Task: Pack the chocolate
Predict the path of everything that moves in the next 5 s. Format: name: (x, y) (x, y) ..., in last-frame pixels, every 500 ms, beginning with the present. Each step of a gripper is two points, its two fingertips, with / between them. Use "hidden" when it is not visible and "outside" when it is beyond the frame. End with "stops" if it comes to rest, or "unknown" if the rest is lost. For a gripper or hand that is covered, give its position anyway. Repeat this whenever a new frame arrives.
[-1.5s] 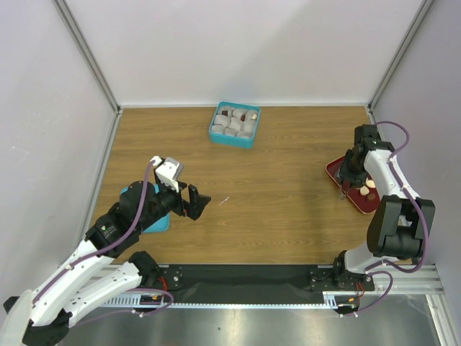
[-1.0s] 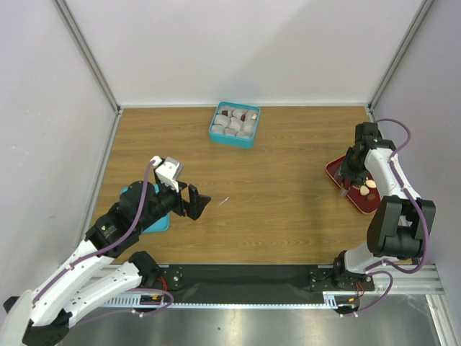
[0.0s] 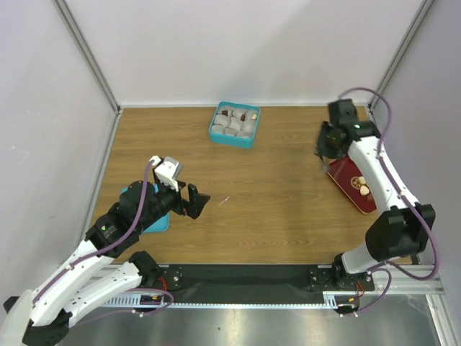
metal tongs: (324, 151) (296, 144) (268, 136) (256, 134) (256, 134) (303, 138) (356, 168) (362, 174) (364, 181) (361, 189) (359, 189)
robot's right gripper: (317, 154)/(326, 156) (253, 132)/(260, 131) (253, 130)/(260, 129) (253, 136)/(261, 134) (254, 137)/(262, 135) (290, 132)/(300, 132) (355, 172)/(365, 177) (362, 183)/(371, 190) (361, 185)/(371, 193) (354, 189)/(363, 196) (352, 188)/(361, 195)

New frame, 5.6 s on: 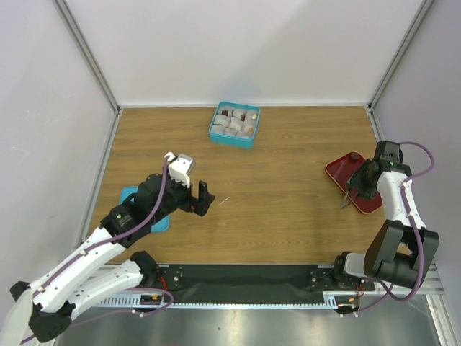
metal tongs: (356, 190) (357, 190) (356, 189) (355, 187) (352, 174) (275, 127) (248, 126) (245, 133) (244, 137) (250, 138) (295, 141)
robot's left gripper: (191, 185)/(213, 196) (189, 184)/(212, 195) (186, 183)/(209, 194) (187, 184)/(209, 195) (186, 183)/(208, 195) (181, 181)/(205, 192) stops
robot's right gripper: (348, 187)/(357, 195) (348, 189)/(358, 197) (349, 189)/(358, 195) (350, 188)/(357, 193) (347, 174)/(352, 177) (271, 130)/(276, 131) (247, 133)/(252, 133) (244, 138)/(249, 138) (244, 142)/(251, 141) (244, 141)/(251, 140) (270, 131)/(278, 131)

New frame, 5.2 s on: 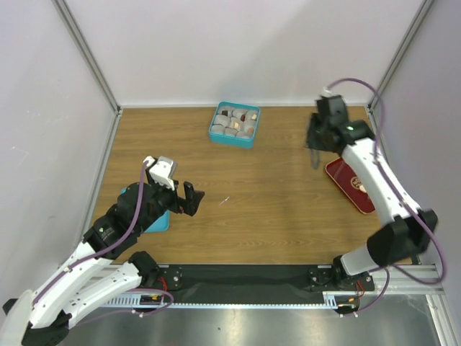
metal tongs: (313, 143) (357, 175) (353, 167) (351, 166) (350, 168) (350, 168) (351, 168) (337, 158) (277, 130) (237, 131) (234, 134)
dark round chocolate: hidden (354, 156) hidden hidden hidden hidden hidden hidden (269, 108) (223, 112) (220, 118)
robot's left gripper: (179, 182)/(203, 192) (183, 183)/(206, 194) (184, 184)/(207, 195) (184, 183)/(207, 194) (184, 183)/(207, 194) (184, 183)/(207, 194) (184, 183)/(207, 194) (184, 183)/(207, 194) (178, 181)/(202, 191) (169, 178)/(194, 186) (169, 178)/(194, 186)
robot's right gripper: (308, 144)/(317, 146) (350, 182)/(361, 187) (346, 173)/(357, 179) (345, 170)/(355, 176) (345, 169)/(354, 175) (345, 169)/(353, 174) (347, 170)/(354, 174) (339, 161)/(347, 164) (266, 131)/(274, 131) (234, 134)/(240, 132) (232, 139)/(239, 137)

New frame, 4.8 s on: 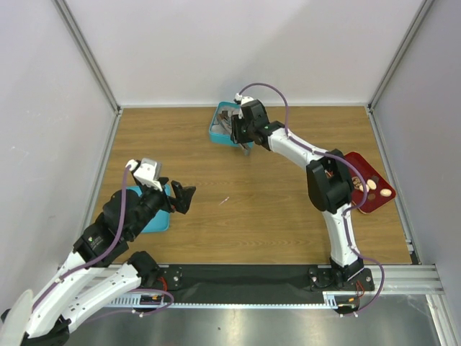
metal tongs: (234, 134) (233, 133) (237, 131) (282, 132) (339, 161) (359, 181) (359, 187) (358, 190) (357, 192) (343, 172) (277, 133)
white heart-shaped chocolate: (364, 188) (364, 188) (364, 188) hidden (364, 188) hidden hidden hidden hidden (338, 150) (270, 113)
robot's left gripper: (169, 178)/(194, 186) (169, 178)/(195, 186) (169, 178)/(195, 186) (170, 178)/(196, 186) (176, 179)/(200, 189) (181, 181)/(205, 191) (182, 182)/(206, 192) (181, 182)/(205, 191) (180, 182)/(204, 191) (176, 182)/(201, 190) (173, 181)/(198, 190)
robot's right gripper: (232, 138)/(239, 137) (231, 137)/(238, 136) (232, 136)/(240, 134) (265, 126)/(274, 125) (345, 169)/(355, 174) (358, 189)/(369, 195) (356, 190)/(366, 197) (353, 193)/(363, 200) (352, 194)/(360, 200) (346, 174)/(353, 178) (274, 134)/(282, 135)

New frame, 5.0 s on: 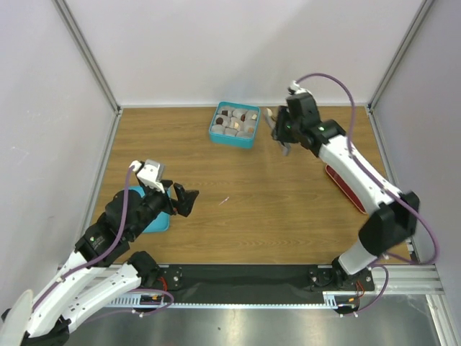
metal tongs: (277, 133) (255, 139) (254, 142) (254, 146) (264, 142) (338, 157) (356, 173) (364, 185) (364, 187) (364, 187) (355, 178)
white heart-shaped chocolate: (269, 112) (249, 126) (247, 129) hidden hidden hidden hidden hidden hidden hidden hidden
robot's left gripper: (173, 181)/(198, 190) (172, 181)/(197, 190) (173, 181)/(197, 190) (173, 181)/(198, 190) (174, 181)/(198, 190) (174, 181)/(199, 190) (180, 182)/(203, 191) stops
robot's right gripper: (274, 134)/(282, 135) (254, 143)/(262, 143) (252, 145)/(261, 145) (251, 149)/(261, 148) (261, 144)/(270, 143) (339, 166)/(350, 170) (357, 180)/(367, 186) (361, 192)/(371, 200) (359, 190)/(369, 197) (360, 190)/(369, 197) (352, 183)/(360, 188)

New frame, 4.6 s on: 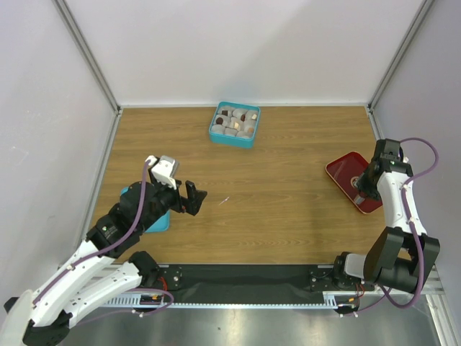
metal tongs: (364, 187) (353, 177) (295, 145) (249, 134) (241, 139) (244, 142) (244, 143) (242, 140) (259, 133) (339, 167) (367, 182)
white oval chocolate: hidden hidden (287, 126) (236, 118) (230, 127) (233, 129) (234, 130) hidden hidden hidden hidden
robot's left gripper: (182, 182)/(206, 191) (180, 181)/(204, 190) (180, 171)/(206, 177) (178, 162)/(205, 168) (174, 161)/(201, 166) (172, 160)/(200, 166) (172, 162)/(200, 167) (172, 162)/(200, 167) (175, 162)/(202, 168) (187, 167)/(212, 176) (194, 171)/(218, 180)
robot's right gripper: (360, 190)/(369, 196) (348, 179)/(356, 184) (291, 146)/(299, 147) (247, 136)/(254, 135) (240, 144)/(248, 143) (243, 146)/(251, 145) (242, 147)/(251, 146) (241, 145)/(250, 143) (257, 135)/(267, 134) (340, 174)/(351, 178) (365, 189)/(376, 196)

